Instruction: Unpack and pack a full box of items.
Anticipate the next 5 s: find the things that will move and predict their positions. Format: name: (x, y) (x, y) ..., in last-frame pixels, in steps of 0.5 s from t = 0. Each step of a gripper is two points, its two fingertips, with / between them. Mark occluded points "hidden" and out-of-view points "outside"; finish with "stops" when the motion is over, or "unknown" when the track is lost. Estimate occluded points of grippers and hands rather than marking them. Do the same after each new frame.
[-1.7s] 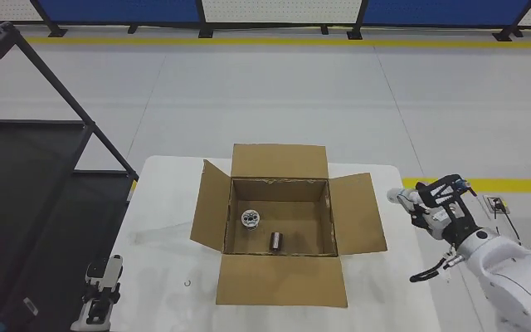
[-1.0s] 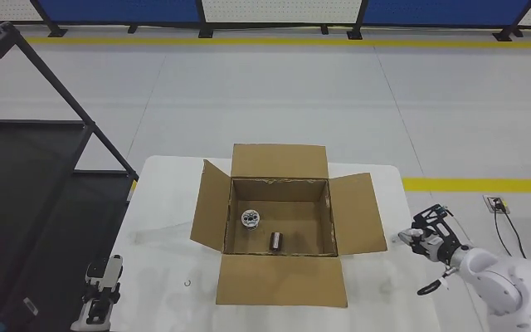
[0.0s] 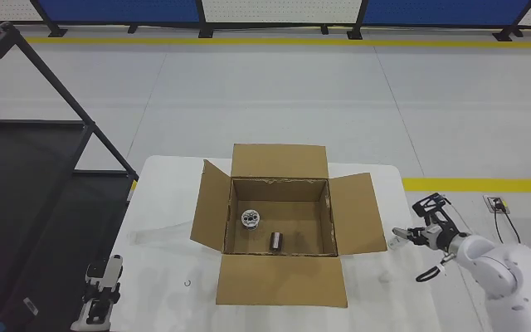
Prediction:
shiny metal cylinder: (276, 242) (276, 242) (276, 242) (276, 242) (276, 242) (276, 242) (276, 242) (276, 242) (276, 241) (274, 234) (280, 228)
robot's left gripper: (105, 263)/(116, 259) (105, 263)/(116, 259) (90, 252)/(101, 245) (89, 253)/(101, 245) (89, 254)/(103, 247) (83, 256)/(94, 249) stops
robot's right gripper: (393, 233)/(428, 214) (385, 181)/(437, 143) (296, 194)/(326, 151) (287, 198)/(315, 158) (263, 227)/(278, 184) (263, 253)/(272, 211) (268, 256)/(275, 215) (269, 260)/(276, 218) (273, 260)/(278, 229) (274, 246)/(277, 230) (266, 229)/(268, 213)

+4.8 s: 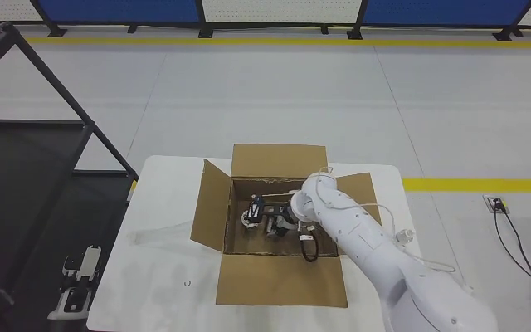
shiny metal cylinder: (272, 226) (292, 232) (313, 238) (347, 257) (380, 275) (401, 286) (401, 286) (401, 286) (401, 286) (392, 269) (389, 266)
robot's right gripper: (269, 236)/(272, 220) (260, 231)/(263, 213) (306, 250)/(318, 229) (379, 293)/(398, 280) (391, 292)/(409, 282) (391, 292)/(409, 282) (391, 292)/(409, 282) (391, 292)/(409, 282) (391, 292)/(409, 282) (382, 272)/(399, 268) (380, 269)/(396, 266)

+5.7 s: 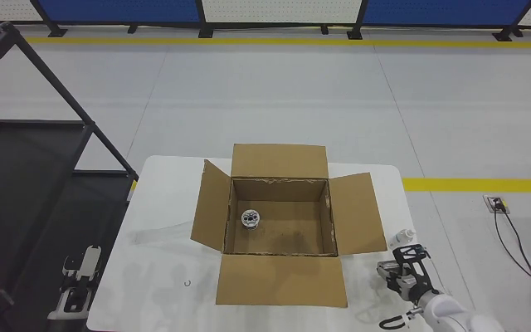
shiny metal cylinder: (388, 266) (387, 264) (385, 263) (390, 262) (391, 262) (392, 266) (394, 274) (397, 275) (393, 277) (390, 276) (390, 271)
robot's right gripper: (379, 269)/(396, 266) (378, 268)/(394, 264) (377, 264)/(393, 261) (382, 264)/(398, 262) (373, 267)/(411, 262) (380, 266)/(423, 260) (382, 279)/(421, 270) (389, 275)/(404, 271) (384, 277)/(395, 271) (382, 273)/(391, 271) (382, 268)/(391, 267)

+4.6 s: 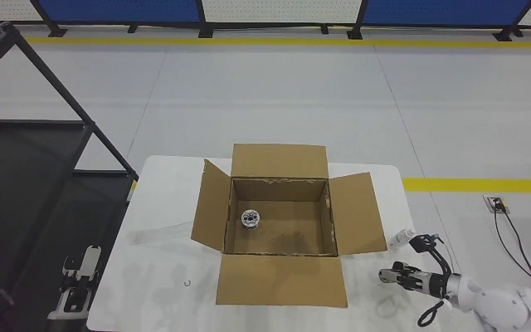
shiny metal cylinder: (390, 276) (390, 270) (391, 267) (389, 274) (379, 268) (373, 268) (372, 267) stops
robot's right gripper: (382, 273)/(391, 271) (382, 267)/(391, 266) (383, 265)/(392, 263) (383, 275)/(392, 268) (370, 277)/(376, 263) (368, 277)/(374, 262) (364, 278)/(367, 260) (368, 277)/(370, 259) (369, 279)/(370, 257) (374, 282)/(376, 251) (396, 286)/(404, 239)

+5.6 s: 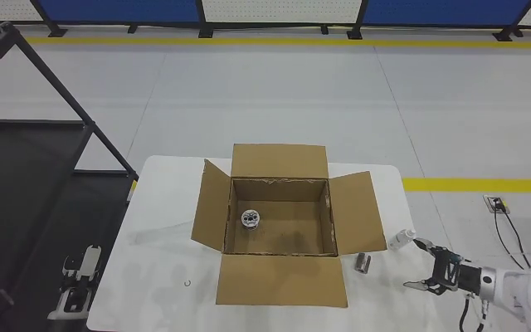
shiny metal cylinder: (363, 262) (354, 260) (345, 256) hidden hidden hidden hidden hidden hidden hidden hidden
robot's left gripper: (83, 256)/(94, 249) (68, 257)/(78, 250) (53, 265)/(59, 258) (65, 261)/(74, 254) (77, 259)/(86, 258) (66, 266)/(72, 264) (66, 265)/(72, 264) (70, 264)/(78, 262) stops
robot's right gripper: (406, 290)/(416, 239) (421, 260)/(450, 209) (408, 251)/(440, 193) (391, 247)/(420, 187) (318, 221)/(325, 163) (280, 222)/(281, 168) (276, 225)/(277, 170) (254, 230)/(253, 180) (244, 244)/(246, 198) stops

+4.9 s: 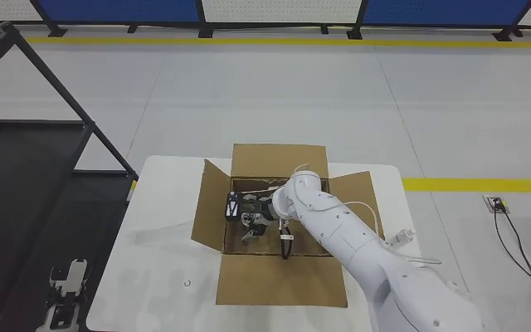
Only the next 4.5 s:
round silver part with holes: (251, 220) (251, 220) (250, 220) (248, 218) (249, 216) (247, 213) (250, 216) (254, 215) (296, 219) (349, 237)
robot's left gripper: (71, 264)/(79, 263) (70, 265)/(79, 264) (67, 267)/(76, 265) (64, 265)/(71, 262) (84, 259)/(95, 259) (96, 255)/(111, 258) (100, 254)/(116, 256) stops
robot's right gripper: (245, 243)/(249, 199) (245, 241)/(255, 199) (244, 237)/(252, 209) (244, 226)/(248, 211) (249, 225)/(252, 210) (248, 223)/(248, 206) (252, 226)/(252, 206) (255, 225)/(255, 206) (290, 230)/(293, 207) (384, 267)/(394, 246)

